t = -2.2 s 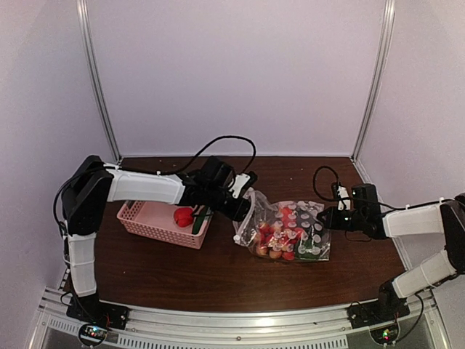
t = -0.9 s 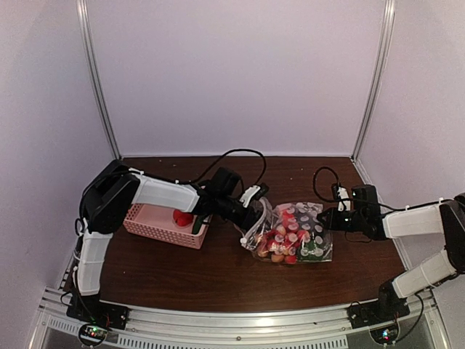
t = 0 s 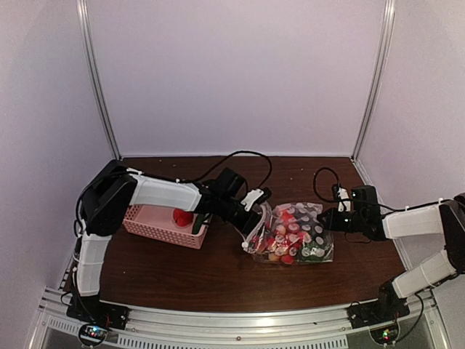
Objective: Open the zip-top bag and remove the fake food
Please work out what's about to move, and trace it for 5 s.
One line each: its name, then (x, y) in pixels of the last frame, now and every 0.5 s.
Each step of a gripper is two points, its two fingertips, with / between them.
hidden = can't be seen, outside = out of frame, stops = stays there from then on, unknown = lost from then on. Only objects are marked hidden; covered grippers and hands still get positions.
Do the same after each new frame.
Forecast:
clear polka-dot zip-top bag: (289, 233) (286, 226) (283, 219) (281, 220) (279, 223) stops
bunch of red-yellow lychees: (278, 244) (264, 225) (254, 209) (235, 189) (200, 170) (169, 182) (158, 202) (156, 213) stops
robot's left gripper: (261, 228)/(267, 232) (255, 205)/(262, 210) (243, 193)/(250, 198) (230, 168)/(238, 172) (202, 145)/(211, 148) (156, 163)/(166, 164) (146, 187)/(156, 187) (147, 200)/(157, 200) (146, 200)/(160, 200) (175, 186)/(187, 188) (222, 195)/(224, 196)

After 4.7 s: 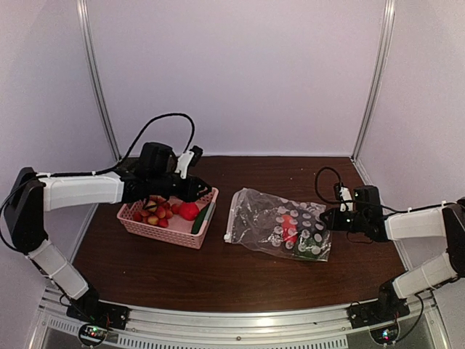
clear polka-dot zip-top bag: (278, 225) (278, 225) (282, 226) (289, 234) (291, 236) (290, 237) (289, 239) (286, 235) (283, 229) stops
orange-red mango: (289, 230) (289, 230) (288, 232) (286, 236) (285, 238) (284, 241) (279, 248) (268, 243) (250, 227) (234, 202) (206, 188)
dark purple eggplant: (307, 227) (307, 227) (306, 227) (304, 228) (302, 228) (300, 229) (297, 233) stops
green avocado: (309, 247) (309, 247) (311, 249) (312, 252) (312, 255) (311, 255) (308, 258) (305, 255) (309, 252) (311, 253) (312, 253)
robot's left gripper: (204, 187)/(210, 189) (229, 200)/(231, 201) (252, 216)/(253, 218) (268, 233)/(271, 236) (266, 234)/(272, 236) (272, 234)/(280, 236) (280, 238)/(287, 241) (270, 229)/(275, 231) (249, 213)/(255, 214) (236, 191)/(242, 192) (198, 171)/(206, 173)
robot's right gripper: (321, 217)/(321, 217) (321, 218)/(321, 218) (320, 218)/(320, 218) (316, 222)/(316, 222) (315, 227)/(315, 227) (310, 233)/(310, 233) (301, 236)/(301, 236) (307, 226)/(307, 226) (320, 222)/(320, 222) stops

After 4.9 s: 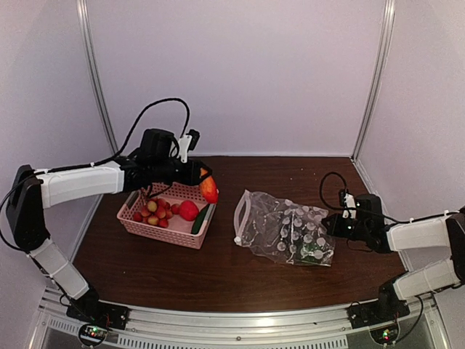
orange-red mango: (208, 186) (192, 203) (180, 218) (176, 223) stops
dark purple eggplant: (294, 230) (294, 230) (294, 230) (294, 230) (294, 230) (294, 231) (292, 234) (289, 237) (286, 238) (278, 238) (269, 234)
green avocado: (312, 253) (312, 253) (312, 253) (312, 253) (312, 253) (312, 253) (309, 254) (306, 254) (302, 256) (295, 255) (294, 254)
robot's left gripper: (203, 171)/(210, 172) (185, 188)/(193, 191) (174, 207)/(186, 211) (185, 191)/(198, 194) (229, 203)/(234, 205) (253, 217)/(257, 219) (269, 226)/(273, 228) (271, 231)/(277, 232) (280, 230)/(288, 232) (279, 232)/(289, 235) (273, 232)/(284, 235)
robot's right gripper: (323, 222)/(323, 222) (322, 222)/(322, 222) (322, 222)/(322, 222) (322, 222)/(322, 222) (321, 223)/(321, 223) (320, 225)/(320, 225) (310, 230)/(310, 230) (305, 233)/(305, 233) (299, 233)/(299, 233) (282, 231)/(282, 231) (290, 223)/(290, 223)

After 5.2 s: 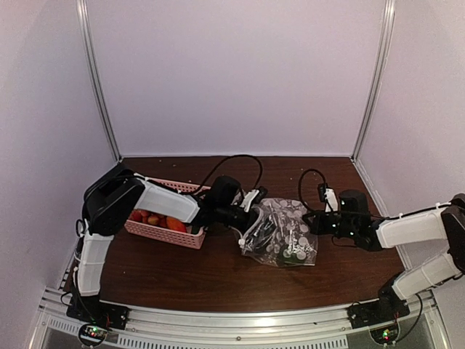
dark purple eggplant: (264, 231) (248, 219) (235, 207) (218, 207) (199, 209) (190, 213) (190, 218) stops
green avocado: (294, 254) (302, 253) (307, 252) (307, 252) stops
robot's left gripper: (264, 227)/(276, 230) (254, 216)/(266, 220) (239, 202)/(252, 205) (214, 176)/(229, 178) (194, 196)/(211, 200) (190, 203)/(208, 208) (186, 191)/(208, 197) (210, 195)/(214, 196) (234, 214)/(234, 214) (248, 224)/(249, 224) (248, 224)/(249, 224)
robot's right gripper: (303, 218)/(303, 218) (320, 219)/(320, 219) (324, 218)/(324, 218) (324, 219)/(324, 219) (322, 221)/(322, 221) (320, 220)/(320, 220) (319, 220)/(319, 220) (319, 219)/(319, 219) (320, 217)/(320, 217) (318, 219)/(319, 219) (317, 212)/(337, 218)

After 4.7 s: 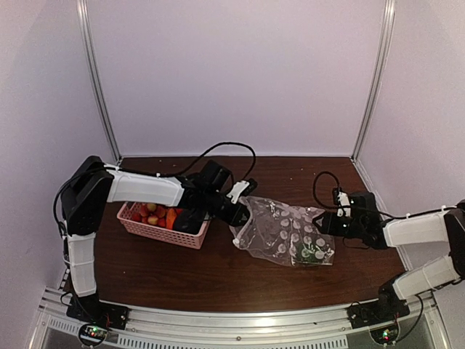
green avocado: (311, 253) (310, 254) (308, 253) (301, 252) (287, 236) (292, 240) (293, 237) (293, 235) (287, 229) (284, 226) (282, 223)
robot's left gripper: (251, 222)/(253, 222) (248, 223)/(249, 224) (248, 226)/(251, 228) (258, 234)/(263, 237) (271, 241)/(276, 244) (264, 220)/(271, 223) (262, 214)/(271, 216) (269, 220)/(276, 222) (279, 231)/(287, 235) (273, 230)/(285, 232) (278, 225)/(289, 227)
robot's right gripper: (314, 220)/(323, 222) (321, 219)/(339, 226) (325, 248)/(332, 252) (316, 250)/(317, 251) (305, 246)/(305, 246) (306, 247)/(311, 248) (313, 237)/(325, 240) (307, 235)/(314, 238) (300, 234)/(305, 237) (295, 236)/(298, 237) (289, 236)/(291, 235)

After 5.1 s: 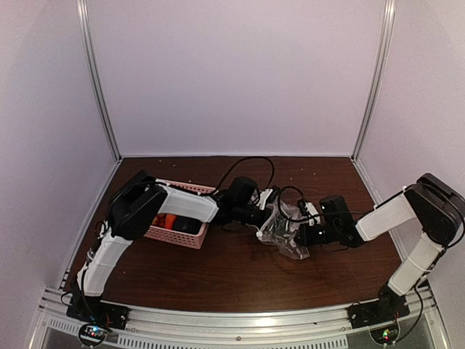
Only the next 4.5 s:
clear polka-dot zip-top bag: (282, 229) (282, 221) (285, 217) (292, 217) (291, 217) (291, 217) (290, 217) (288, 218) (288, 218) (285, 216)
green avocado: (282, 222) (275, 213) (263, 204) (240, 194) (195, 182) (174, 192) (172, 195) stops
robot's left gripper: (279, 226)/(289, 227) (266, 218)/(276, 220) (256, 204)/(266, 207) (238, 198)/(249, 200) (190, 185)/(202, 185) (169, 196)/(183, 196) (164, 195)/(184, 196) (212, 173)/(228, 177) (253, 200)/(263, 204) (255, 208)/(259, 209)
robot's right gripper: (288, 237)/(290, 236) (303, 233)/(303, 233) (322, 218)/(322, 218) (328, 221)/(328, 221) (328, 222)/(328, 222) (327, 222)/(327, 222) stops

